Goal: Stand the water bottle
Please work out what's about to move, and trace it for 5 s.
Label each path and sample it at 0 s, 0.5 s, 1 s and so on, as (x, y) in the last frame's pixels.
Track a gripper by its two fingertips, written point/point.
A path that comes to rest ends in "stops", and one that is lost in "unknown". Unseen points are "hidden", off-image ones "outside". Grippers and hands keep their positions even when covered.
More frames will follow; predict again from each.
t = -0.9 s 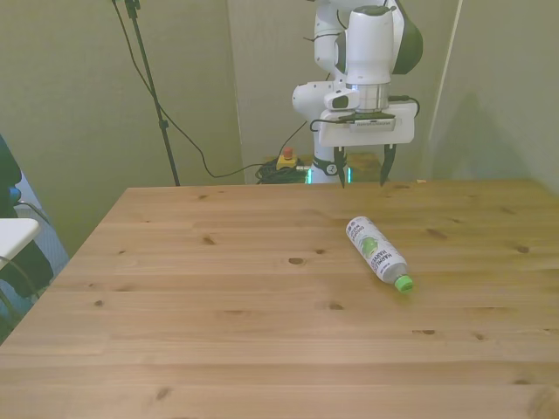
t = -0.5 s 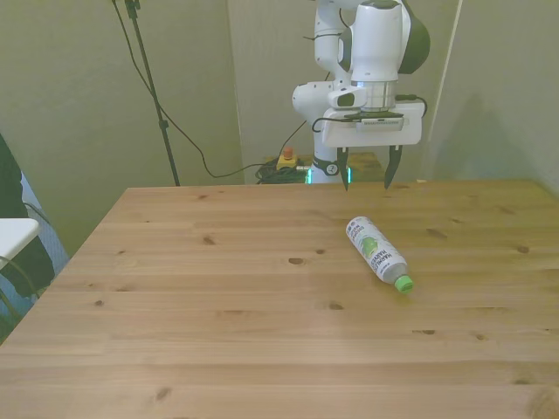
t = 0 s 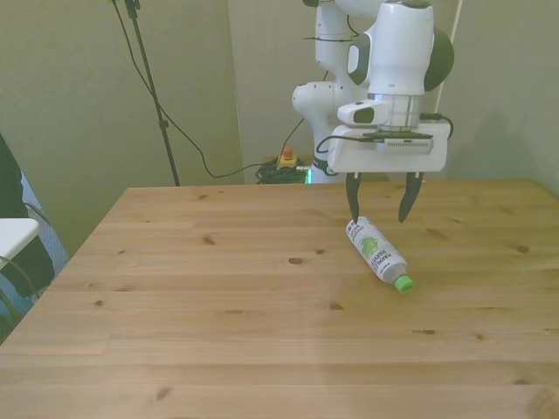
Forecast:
water bottle with green cap: (376, 251) (376, 251) (376, 251) (376, 251) (377, 252) (380, 251) (385, 250) (387, 251) (373, 245) (363, 249) (367, 282)
gripper: (357, 218)/(399, 217) (367, 268)/(411, 266) (384, 283)/(426, 279) (382, 286)/(423, 282) (381, 287)/(416, 283) (386, 283)/(404, 283) (390, 283)/(403, 284) (384, 261)/(399, 264) (356, 234)/(371, 241) (356, 237)/(372, 243) (364, 254)/(382, 262)

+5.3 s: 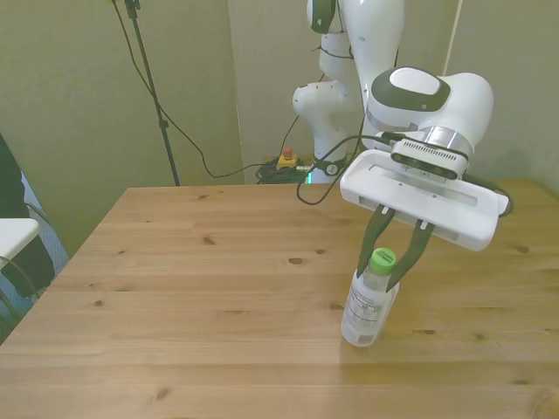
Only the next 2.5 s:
water bottle with green cap: (369, 301) (369, 315) (366, 315) (362, 317) stops
gripper: (365, 273)/(383, 282) (361, 284)/(379, 293) (358, 283)/(375, 292) (347, 270)/(391, 291) (356, 217)/(413, 234) (377, 187)/(424, 194)

